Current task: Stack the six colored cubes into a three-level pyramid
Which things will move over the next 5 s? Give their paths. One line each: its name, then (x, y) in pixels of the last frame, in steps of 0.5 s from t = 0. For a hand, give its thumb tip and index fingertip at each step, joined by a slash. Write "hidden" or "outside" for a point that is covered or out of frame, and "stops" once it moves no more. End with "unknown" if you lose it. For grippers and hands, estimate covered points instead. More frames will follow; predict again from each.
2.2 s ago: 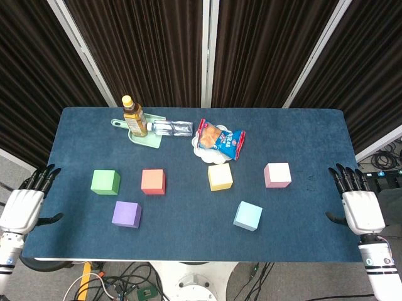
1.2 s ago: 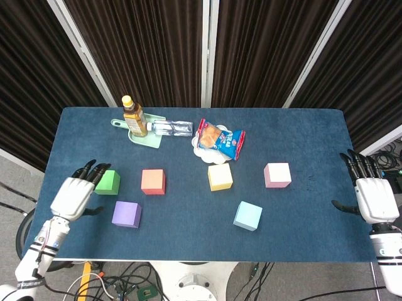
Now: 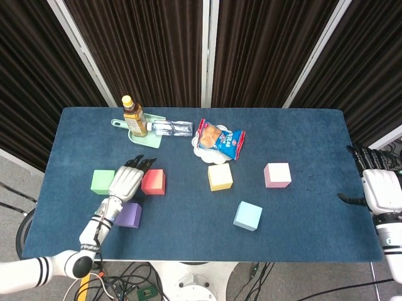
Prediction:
red cube: (153, 182) (153, 182) (157, 182) (178, 184) (192, 180) (198, 179) (201, 179) (201, 178) (201, 178) (203, 179) (204, 180)
left robot hand: (143, 194)/(156, 159) (148, 194)/(158, 156) (157, 194)/(166, 157) (179, 195)/(188, 158) (193, 190)/(203, 155) (199, 190)/(209, 154) (203, 189)/(212, 154) (203, 188)/(213, 153) (203, 188)/(213, 153) (205, 189)/(214, 154) (206, 190)/(216, 155)
right robot hand: (337, 194)/(347, 146) (340, 194)/(350, 147) (343, 194)/(355, 146) (344, 194)/(356, 146) (349, 196)/(362, 150) (352, 195)/(365, 149) (355, 196)/(368, 150) (355, 197)/(368, 151) (355, 198)/(367, 152) (357, 198)/(369, 152) (358, 197)/(371, 151)

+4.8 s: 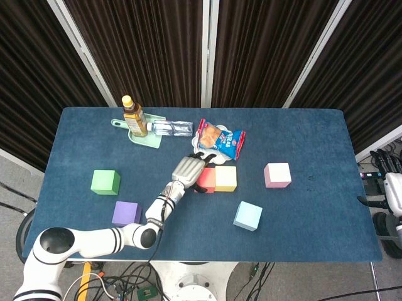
pink cube: (277, 176) (277, 176) (277, 176) (277, 176) (277, 176) (277, 176) (277, 176) (277, 175) (272, 175) (259, 175) (251, 177)
left robot hand: (207, 191)/(216, 155) (206, 189)/(216, 154) (207, 189)/(216, 154) (204, 189)/(214, 153) (197, 191)/(210, 152) (161, 188)/(170, 145) (124, 192)/(130, 147) (116, 198)/(123, 152) (111, 201)/(119, 154) (108, 202)/(115, 154) (105, 202)/(111, 155)
right robot hand: (357, 197)/(370, 151) (358, 198)/(371, 152) (359, 199)/(371, 154) (357, 199)/(368, 154) (352, 197)/(361, 153) (328, 192)/(327, 149) (296, 186)/(286, 147) (282, 186)/(271, 148) (273, 184)/(262, 147) (262, 185)/(250, 148) (253, 187)/(241, 151)

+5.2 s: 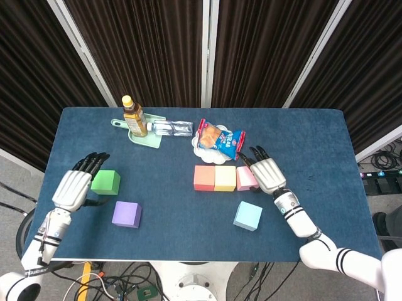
robot's right hand: (251, 180) (249, 180) (247, 181) (248, 181) (247, 181) (245, 181) (243, 178) (244, 179) stops

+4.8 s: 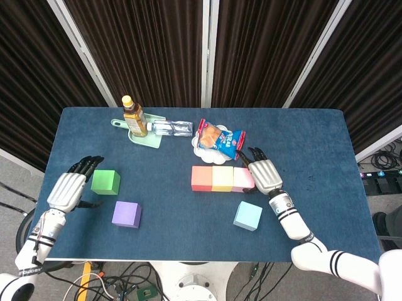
purple cube: (127, 214) (127, 214) (127, 214) (127, 214) (127, 214) (127, 214) (127, 214) (130, 214) (145, 203) (173, 183) (207, 171)
left robot hand: (100, 204)/(104, 157) (100, 204)/(104, 158) (100, 204)/(104, 158) (102, 207)/(106, 161) (118, 216)/(127, 172) (136, 225)/(149, 184) (131, 227)/(147, 188) (127, 227)/(143, 189) (143, 214)/(157, 176) (173, 194)/(186, 154) (208, 182)/(222, 144)
right robot hand: (243, 190)/(237, 150) (242, 190)/(236, 151) (241, 191)/(234, 154) (244, 189)/(238, 149) (262, 175)/(262, 130) (281, 165)/(289, 117) (281, 166)/(288, 118) (278, 167)/(285, 121) (286, 165)/(297, 117) (300, 162)/(317, 115) (315, 165)/(337, 118)

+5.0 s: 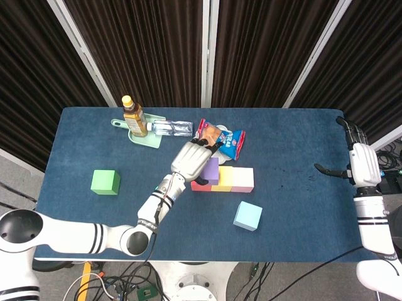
left robot hand: (208, 182)/(222, 144) (211, 181)/(226, 144) (212, 181)/(229, 144) (210, 181)/(225, 144) (213, 181)/(228, 144) (212, 182)/(226, 145) (211, 182)/(224, 145) (211, 181)/(225, 147) (203, 182)/(219, 145) (154, 176)/(163, 136) (129, 187)/(138, 146)
right robot hand: (315, 165)/(337, 118) (315, 166)/(337, 119) (318, 166)/(341, 120) (320, 166)/(342, 121) (319, 167)/(340, 122) (318, 168)/(338, 123) (317, 169)/(337, 124) (317, 170)/(335, 125) (314, 172)/(332, 127) (297, 191)/(305, 145) (270, 216)/(274, 171)

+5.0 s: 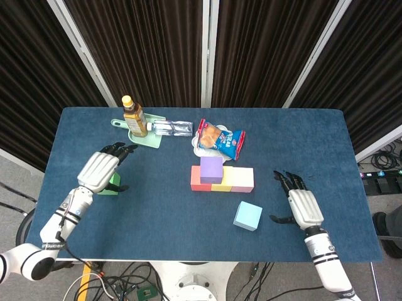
light blue cube: (247, 216) (247, 216) (247, 216) (248, 214) (250, 208) (254, 194) (246, 174) (241, 171) (236, 172) stops
left robot hand: (129, 187)/(138, 146) (114, 191)/(124, 150) (111, 192)/(121, 152) (110, 194)/(119, 154) (109, 196)/(120, 156) (109, 201)/(121, 158) (107, 201)/(116, 158) (104, 203)/(112, 159) (102, 202)/(110, 160) (104, 205)/(113, 163) (105, 205)/(114, 164)
right robot hand: (270, 216)/(274, 171) (259, 229)/(263, 184) (253, 232)/(255, 188) (251, 228)/(255, 187) (254, 220)/(256, 179) (259, 207)/(255, 163) (252, 185)/(242, 144) (246, 182)/(239, 141) (241, 182)/(233, 142) stops

